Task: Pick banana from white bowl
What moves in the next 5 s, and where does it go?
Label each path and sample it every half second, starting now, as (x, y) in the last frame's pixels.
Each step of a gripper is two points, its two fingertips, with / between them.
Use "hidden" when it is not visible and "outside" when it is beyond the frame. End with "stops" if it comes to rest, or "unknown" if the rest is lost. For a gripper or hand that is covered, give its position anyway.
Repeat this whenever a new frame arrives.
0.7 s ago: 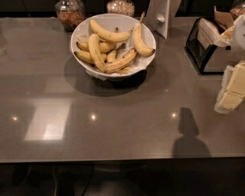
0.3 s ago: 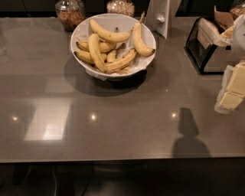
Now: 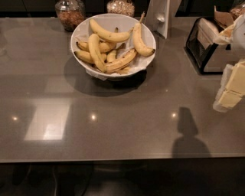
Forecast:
robot gripper: (218, 109)/(214, 41) (206, 101)/(203, 33) (195, 95)/(193, 26) (184, 89)/(182, 21) (171, 81)/(169, 16) (156, 69)/(153, 13) (144, 53)/(142, 21) (137, 43)/(135, 28) (132, 44)/(130, 28) (126, 44)/(125, 27) (121, 43)/(122, 27)

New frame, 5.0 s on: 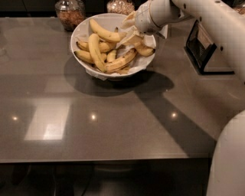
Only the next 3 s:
yellow banana: (109, 34) (109, 34) (109, 34) (109, 34) (109, 33) (112, 28) (116, 23)
robot gripper: (121, 43)/(122, 27) (117, 45)/(117, 29) (115, 45)/(115, 29) (114, 43)/(114, 29) (113, 42)/(113, 28) (118, 38)/(117, 23) (122, 33)/(121, 17)

